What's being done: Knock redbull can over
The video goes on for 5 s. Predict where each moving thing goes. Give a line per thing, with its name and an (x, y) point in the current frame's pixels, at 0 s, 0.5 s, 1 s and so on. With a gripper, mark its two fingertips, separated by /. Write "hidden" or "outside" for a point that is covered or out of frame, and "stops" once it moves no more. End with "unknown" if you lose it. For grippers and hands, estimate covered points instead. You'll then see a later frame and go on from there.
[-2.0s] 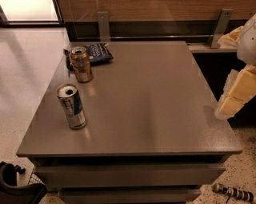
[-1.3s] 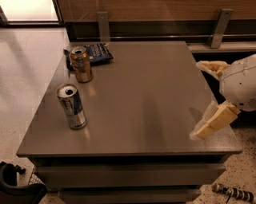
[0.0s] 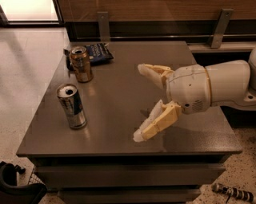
blue and silver Red Bull can: (72, 106) (72, 106) (72, 106) (72, 106) (72, 106) (72, 106) (72, 106) (72, 107) (70, 108) (69, 110) (68, 111)
robot gripper with yellow fingers: (136, 139)/(139, 67) (118, 137)/(125, 72) (97, 135)/(107, 77) (90, 135)/(102, 79) (83, 135)/(97, 80) (76, 136)/(91, 82) (71, 139)/(86, 84) (66, 130)/(79, 89) (64, 117)/(71, 97) (63, 117)/(70, 98) (62, 118)/(70, 98)

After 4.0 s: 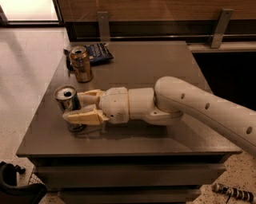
blue and silver Red Bull can: (70, 108) (69, 110) (68, 111) (70, 107) (76, 100) (80, 94) (83, 95) (86, 96) (88, 99) (88, 105) (86, 108)
robot gripper with yellow fingers: (64, 117)/(71, 97) (63, 117)/(70, 98) (62, 118)/(70, 98) (64, 115)/(70, 96) (70, 108)/(75, 89) (75, 103)/(79, 85) (79, 104)/(82, 86) (83, 107)/(85, 88) (86, 110)/(87, 92) (86, 115)/(88, 98) (83, 119)/(85, 102)

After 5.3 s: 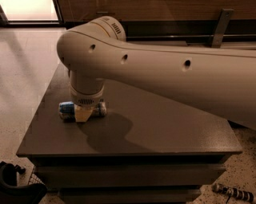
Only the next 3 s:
blue and silver Red Bull can: (83, 110) (83, 110) (83, 112) (82, 121) stops
robot gripper with yellow fingers: (81, 121)/(83, 104) (81, 121)/(84, 104) (80, 126)/(84, 100) (82, 138)/(87, 79) (83, 135)/(89, 73) (99, 125)/(102, 59) (120, 114)/(133, 48)

